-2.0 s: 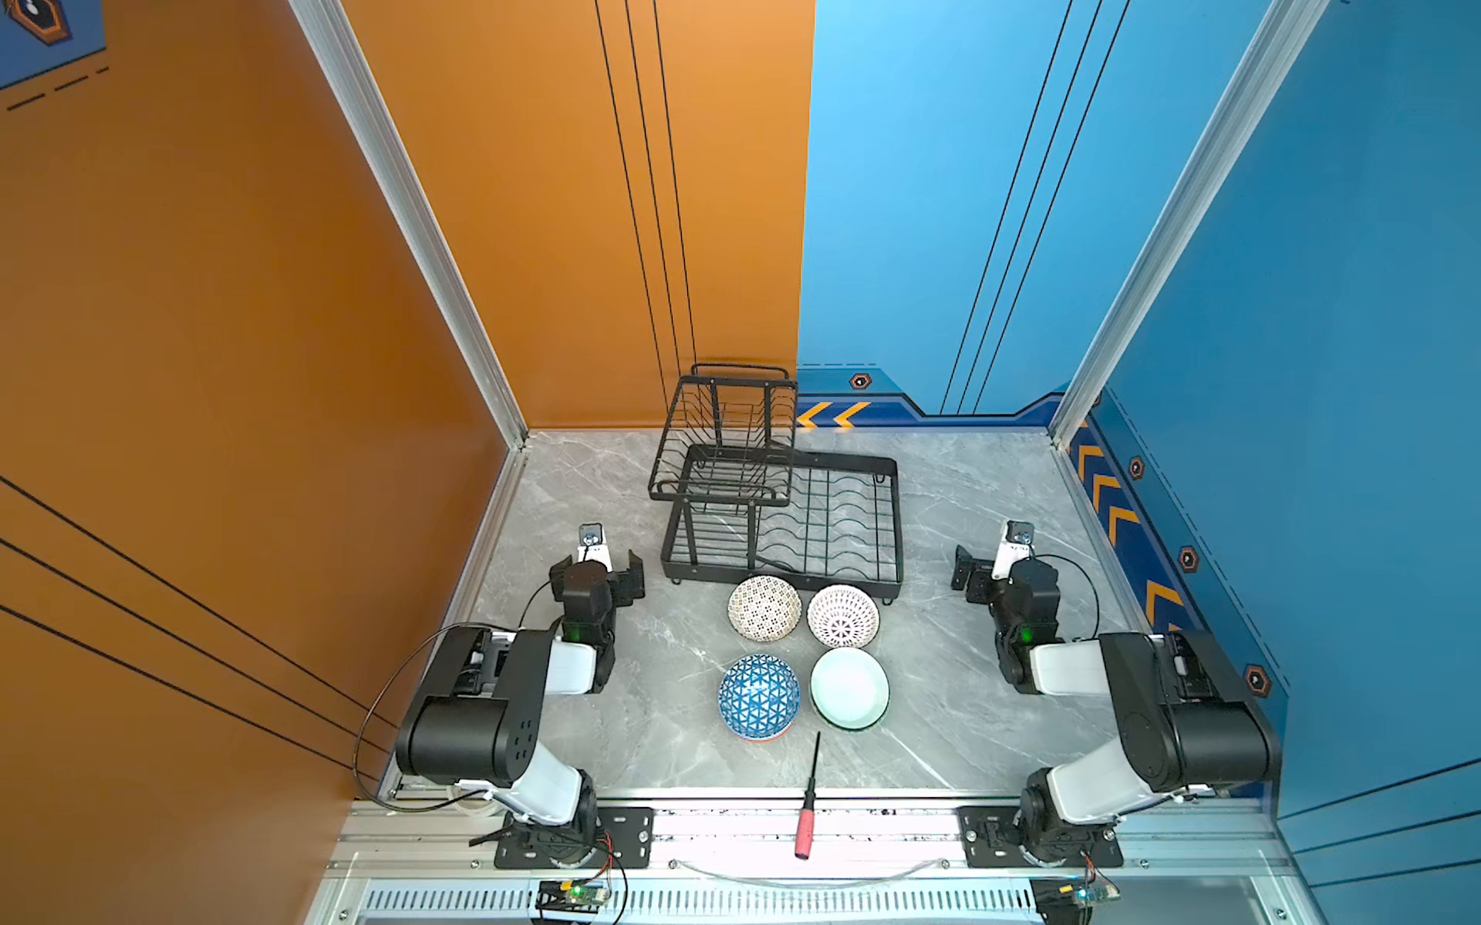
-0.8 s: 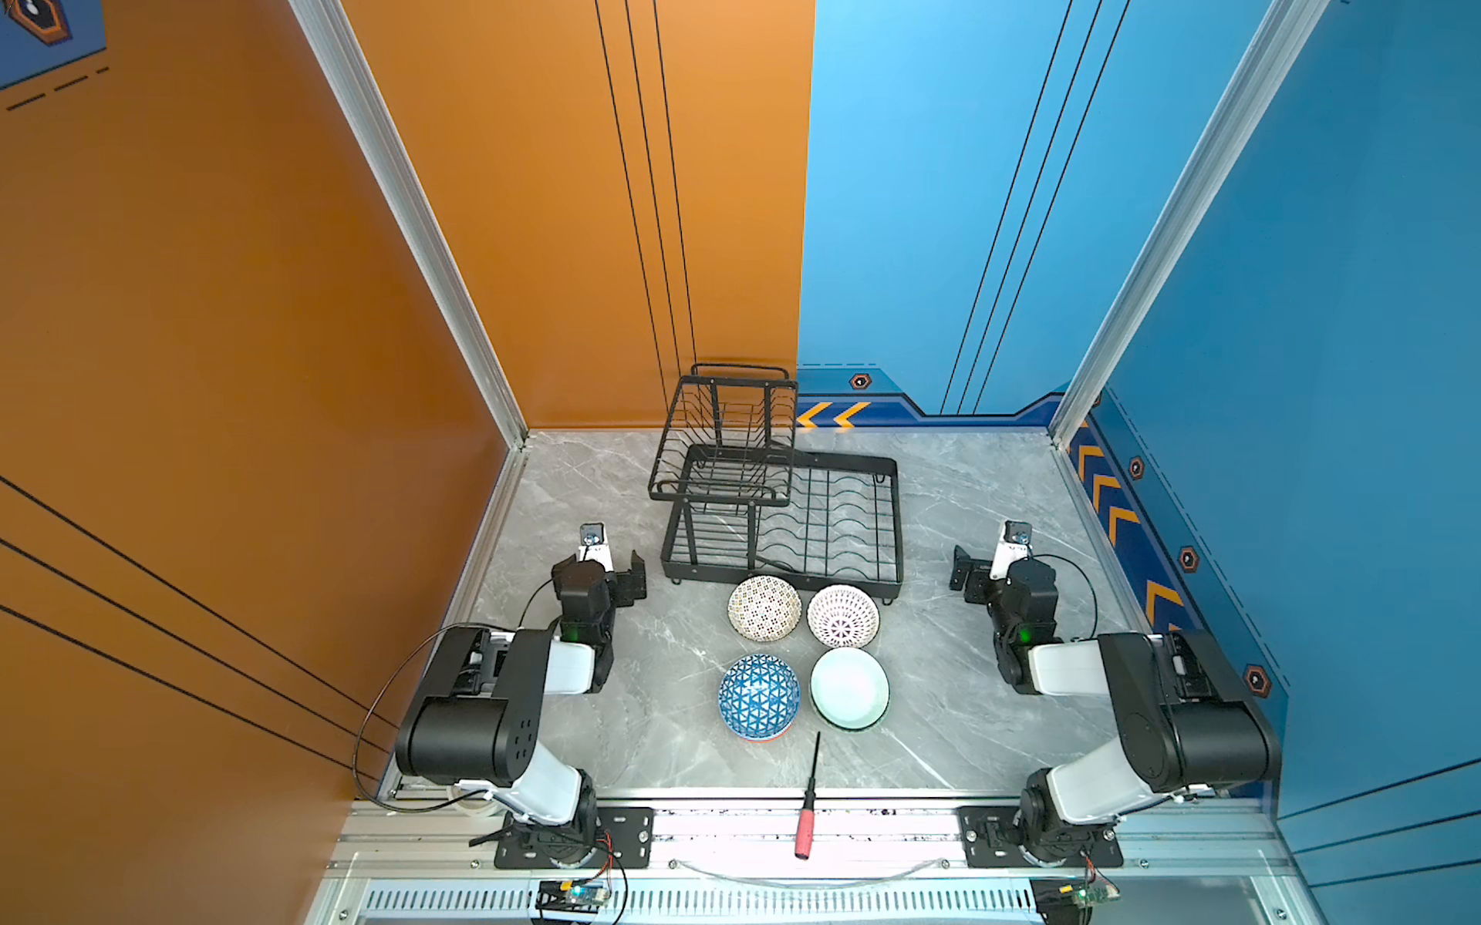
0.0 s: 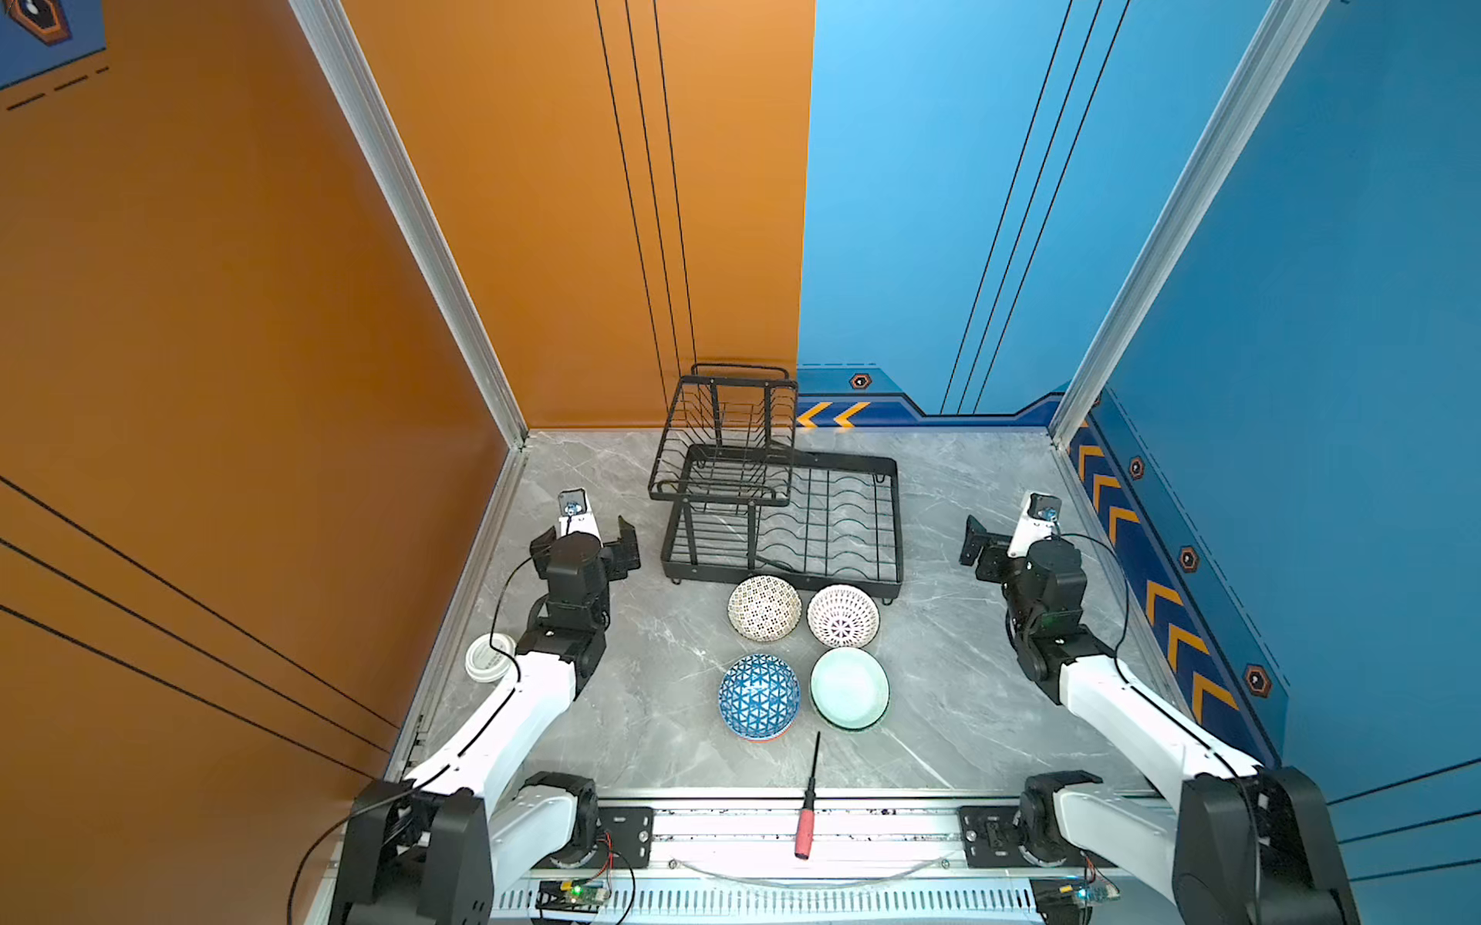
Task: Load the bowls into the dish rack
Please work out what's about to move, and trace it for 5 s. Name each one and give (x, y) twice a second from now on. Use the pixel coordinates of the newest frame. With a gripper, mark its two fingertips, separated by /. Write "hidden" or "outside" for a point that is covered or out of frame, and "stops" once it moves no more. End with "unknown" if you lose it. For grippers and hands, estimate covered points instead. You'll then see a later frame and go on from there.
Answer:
brown-and-white patterned bowl: (764, 608) (764, 608) (764, 608) (764, 608) (764, 608) (764, 610) (748, 608) (749, 608) (777, 617) (786, 610) (800, 599)
robot's left gripper: (558, 530)/(620, 521) (630, 584)/(686, 581) (690, 610)/(740, 611) (718, 615)/(753, 618) (731, 616)/(748, 617) (735, 608)/(738, 608) (711, 594)/(715, 594) (714, 599)/(718, 600) (749, 601)/(753, 602) (756, 593)/(760, 594) (767, 585)/(772, 587)
robot's right gripper: (973, 520)/(1036, 530) (912, 544)/(970, 538) (874, 572)/(930, 558) (873, 573)/(929, 558) (875, 576)/(931, 562) (879, 581)/(936, 567) (883, 583)/(940, 568) (829, 609)/(879, 580) (799, 622)/(846, 599) (815, 603)/(835, 598) (830, 590)/(832, 589)

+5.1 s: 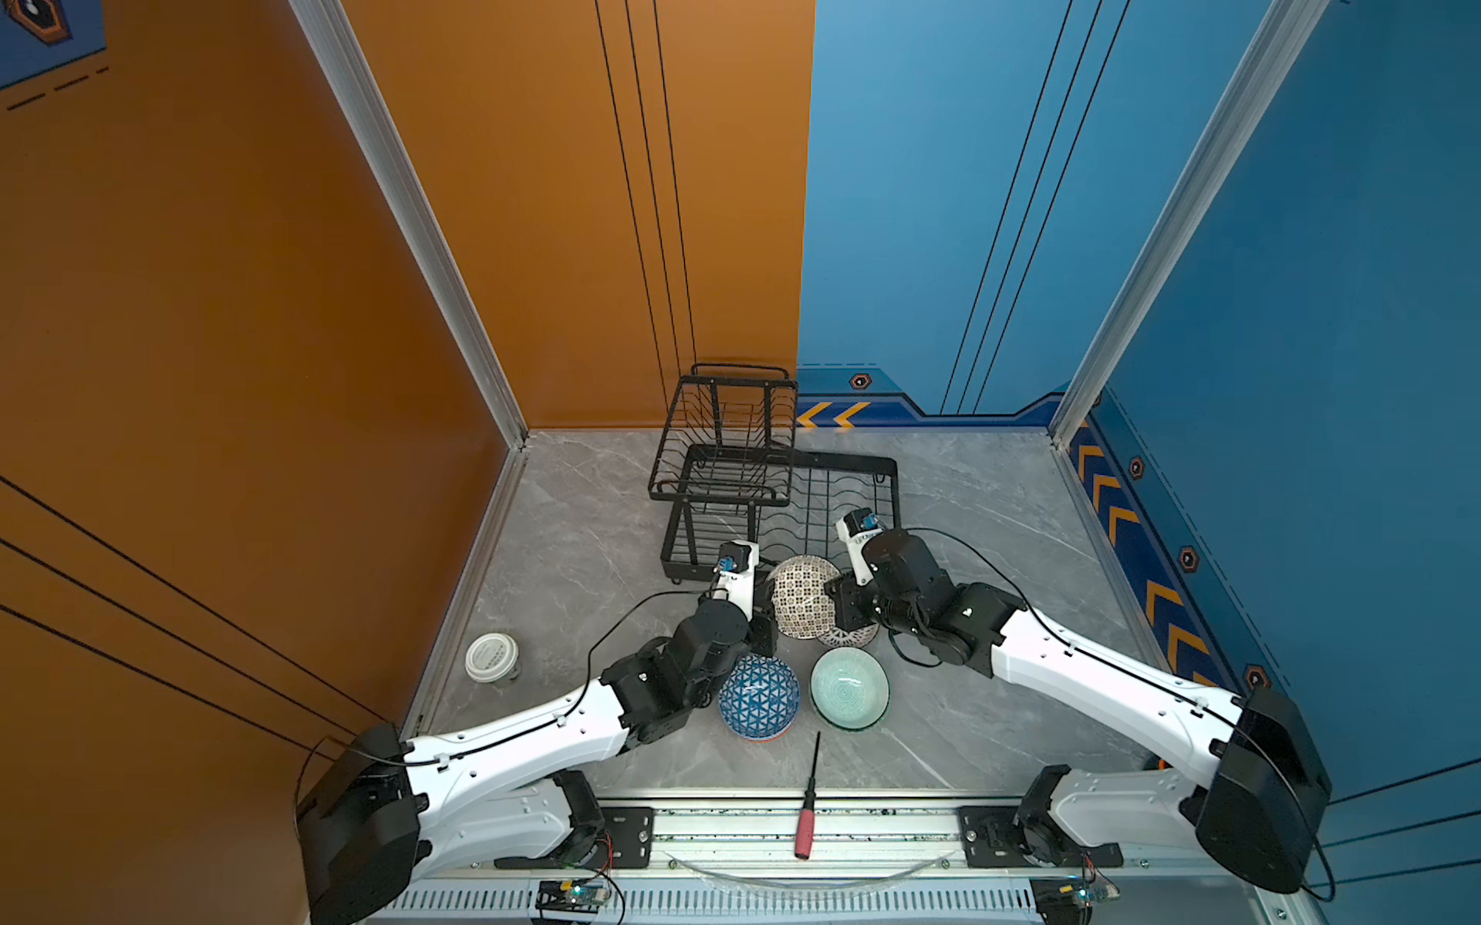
brown-and-white patterned bowl: (803, 597) (824, 567) (838, 555) (836, 539) (820, 516) (812, 486) (808, 474) (801, 469) (796, 466) stops
robot's left gripper: (766, 582)/(773, 584) (719, 571)/(777, 586) (714, 575)/(769, 588) (715, 572)/(769, 588) (704, 572)/(759, 589) (693, 579)/(749, 596) (692, 580)/(747, 597) (688, 586)/(743, 603) stops
robot's right gripper: (831, 585)/(833, 584) (846, 548)/(848, 547) (860, 526)/(862, 524) (855, 503)/(856, 501) (827, 499)/(828, 497) (818, 466)/(818, 465) (814, 453)/(814, 451) (806, 444)/(807, 443) (803, 440)/(803, 438) stops

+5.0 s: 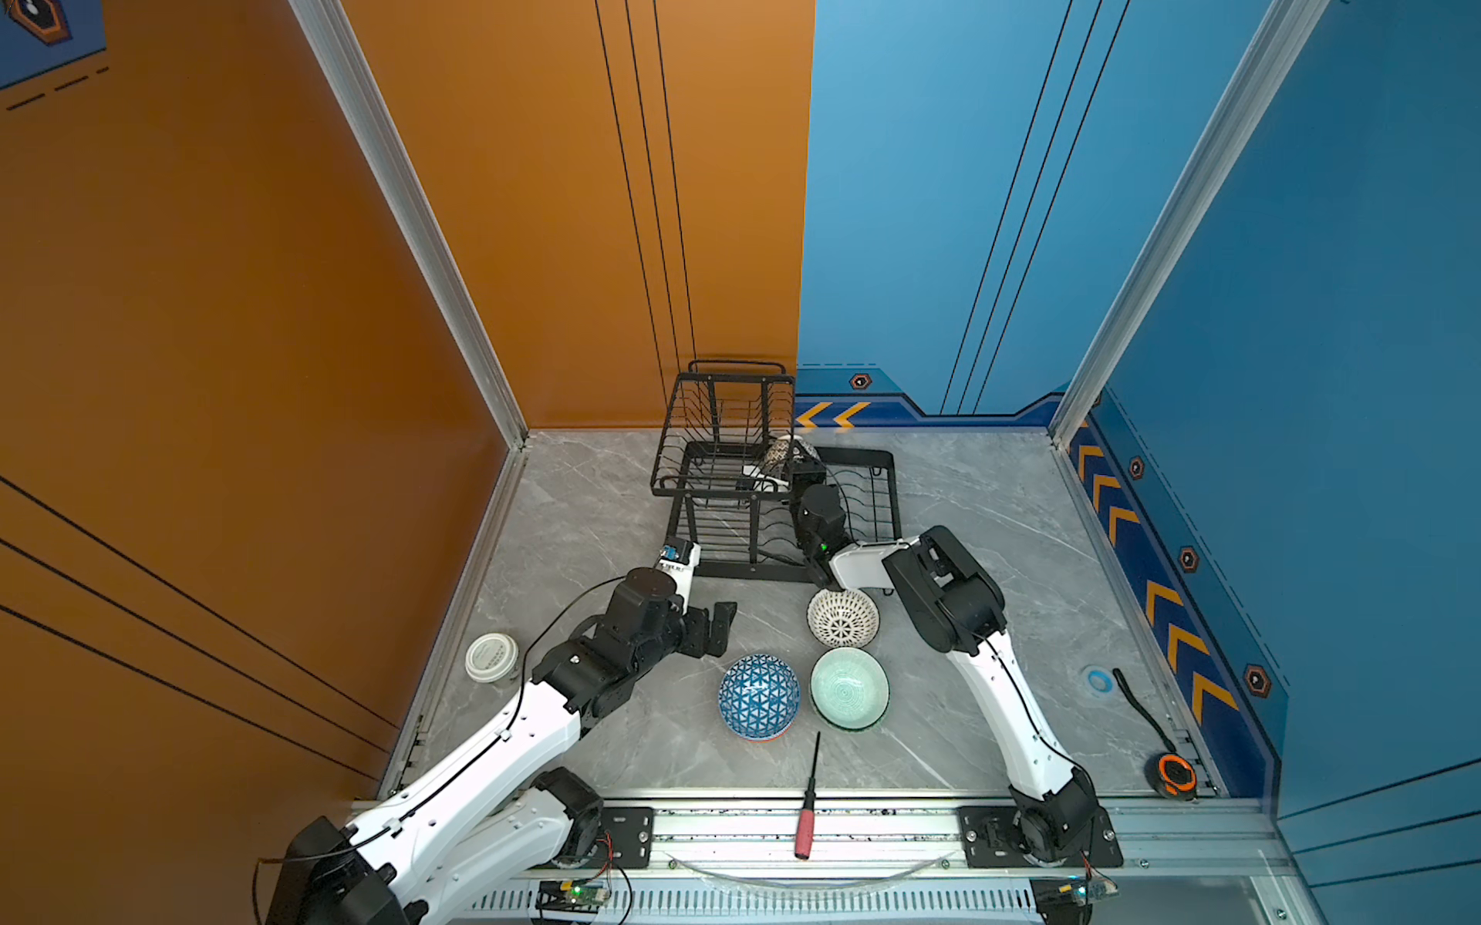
robot's left gripper: (679, 592)/(734, 607) (675, 595)/(731, 609) (674, 595)/(730, 608) (673, 597)/(729, 611) (673, 598)/(729, 611) (672, 596)/(728, 609) (670, 610)/(725, 622) (681, 637)/(737, 655) (698, 658)/(741, 673) (719, 666)/(733, 672) (725, 670)/(735, 674)
robot's right gripper: (795, 443)/(795, 441) (786, 455)/(786, 454) (792, 456)/(793, 455) (795, 461)/(796, 455) (798, 465)/(805, 441) (822, 488)/(836, 445) (862, 505)/(889, 461) (859, 537)/(913, 504) (857, 552)/(913, 533) (842, 553)/(896, 535) (842, 553)/(896, 535)

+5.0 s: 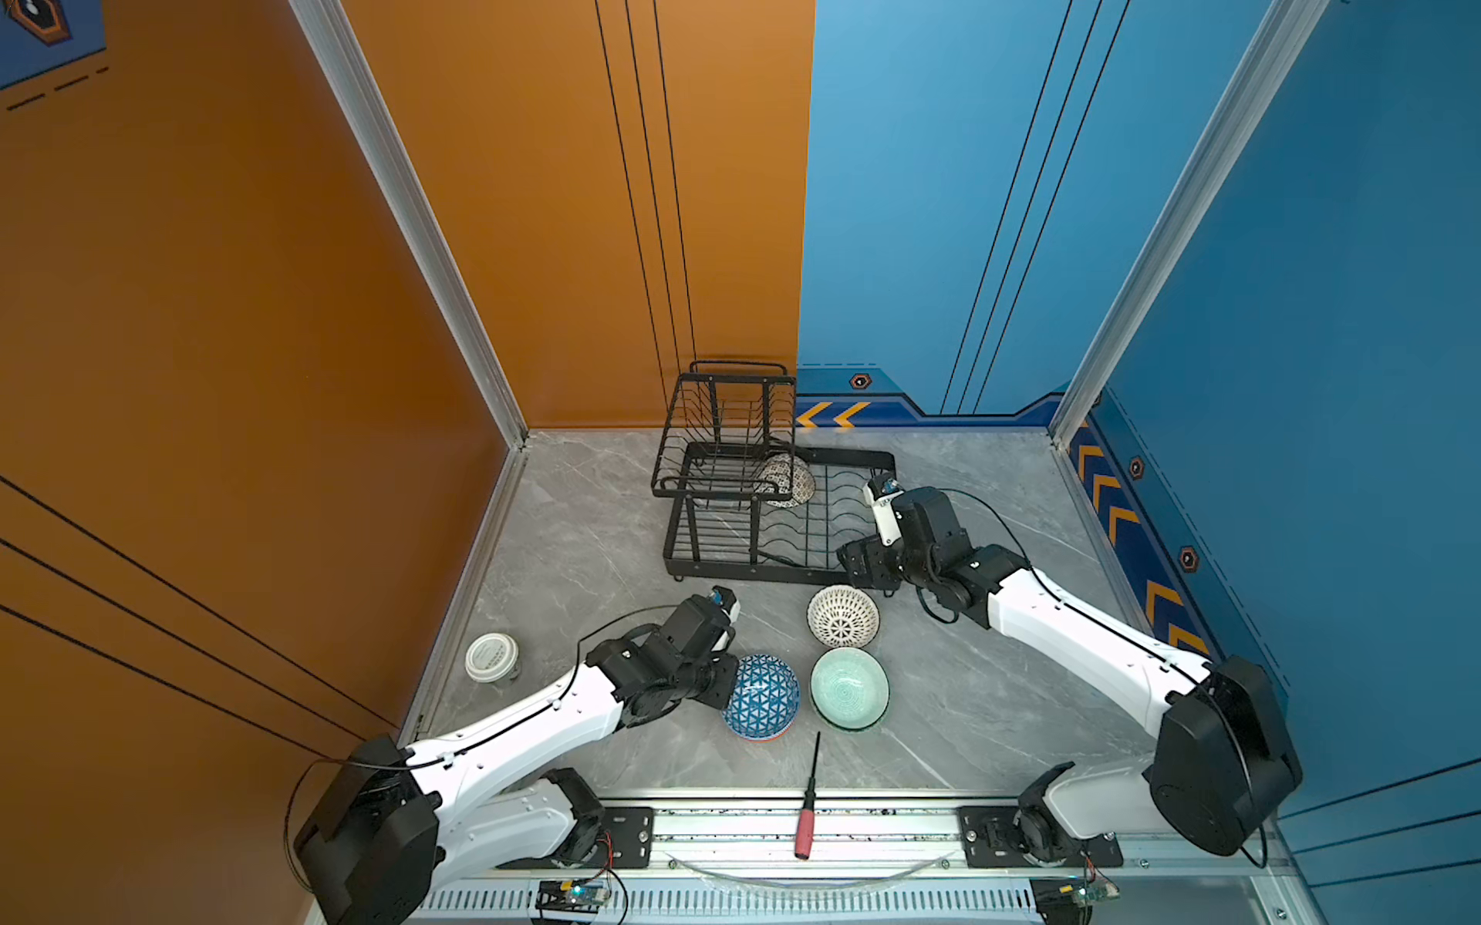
blue patterned bowl: (759, 694) (768, 687) (763, 687) (760, 688) (760, 678) (762, 650) (764, 622) (801, 573) (814, 562) (821, 561) (832, 552)
robot's left gripper: (725, 670)/(735, 674) (735, 667)/(739, 669) (727, 666)/(733, 669) (721, 667)/(736, 673) (726, 673)/(732, 675) (726, 656)/(731, 658) (733, 604)/(737, 606) (769, 556)/(774, 558) (782, 546)/(786, 548) (789, 543)/(794, 545) (752, 528)/(808, 554)
robot's right gripper: (842, 553)/(896, 535) (844, 552)/(897, 534) (843, 553)/(897, 535) (843, 554)/(897, 536) (845, 558)/(898, 540) (844, 561)/(897, 542) (847, 546)/(897, 526) (815, 570)/(858, 546) (825, 554)/(845, 547) (839, 550)/(844, 549) (851, 540)/(854, 539)

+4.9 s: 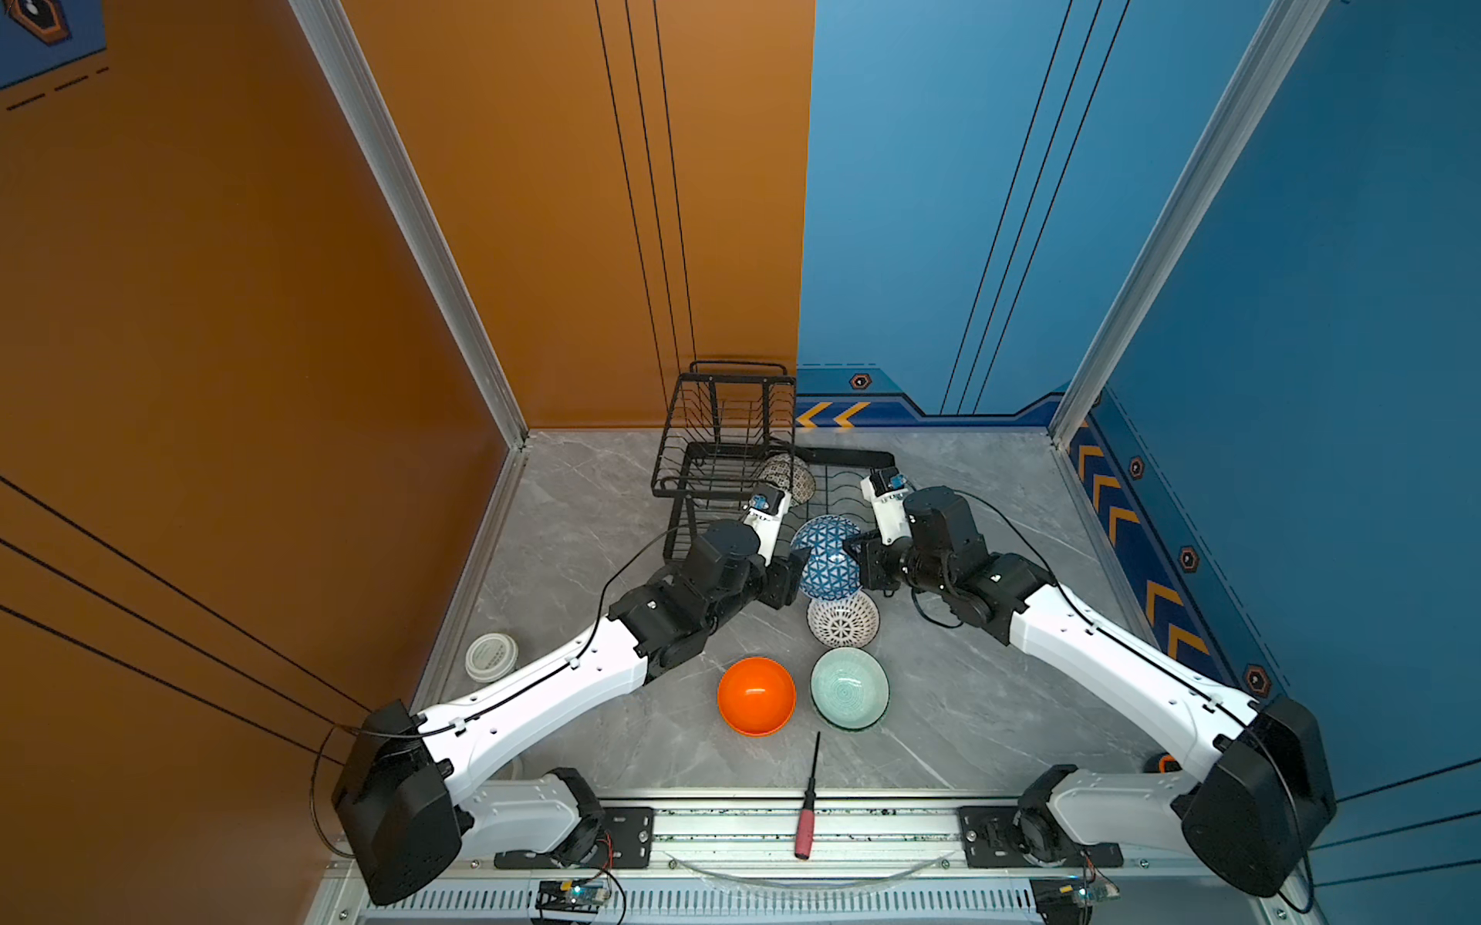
blue patterned bowl: (831, 557) (837, 529) (843, 500) (849, 472) stops
robot's left gripper: (770, 532)/(808, 550) (714, 535)/(772, 559) (702, 548)/(758, 570) (692, 550)/(748, 570) stops
robot's right gripper: (847, 544)/(851, 542) (861, 510)/(865, 509) (869, 467)/(872, 465) (863, 445)/(865, 443) (868, 432)/(869, 430) (865, 438)/(866, 437) (863, 445)/(864, 443) (861, 450)/(862, 448) (859, 452)/(863, 447) (858, 448)/(868, 435) (859, 453)/(890, 420)

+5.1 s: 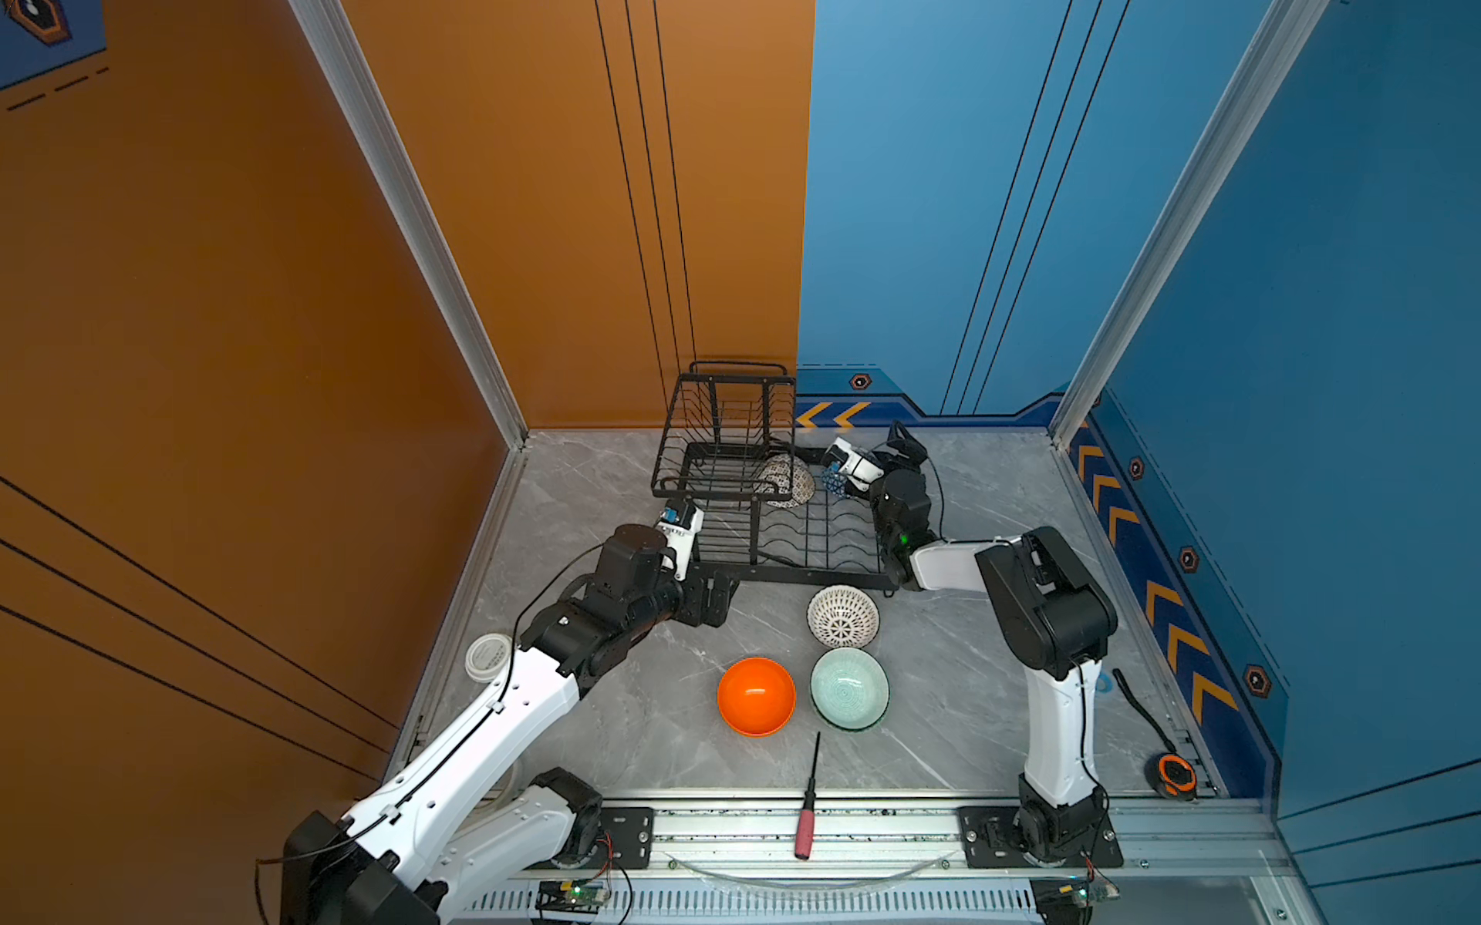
orange bowl: (757, 694) (757, 694) (757, 694) (757, 694) (757, 694) (758, 697) (757, 686) (771, 626) (787, 574) (808, 558) (808, 562)
robot's left gripper: (682, 562)/(737, 579) (667, 611)/(723, 623) (682, 651)/(737, 662) (699, 677)/(749, 686) (719, 684)/(748, 689) (732, 689)/(745, 691) (726, 679)/(730, 680) (737, 598)/(741, 600) (760, 552)/(764, 553) (778, 537)/(782, 539) (775, 542)/(780, 544)
robot's right gripper: (863, 454)/(896, 422) (858, 476)/(907, 442) (852, 524)/(904, 500) (848, 541)/(899, 520) (845, 543)/(896, 523) (845, 543)/(896, 522) (849, 551)/(900, 530) (832, 554)/(881, 528) (819, 550)/(863, 518) (813, 549)/(839, 536) (818, 550)/(827, 546)

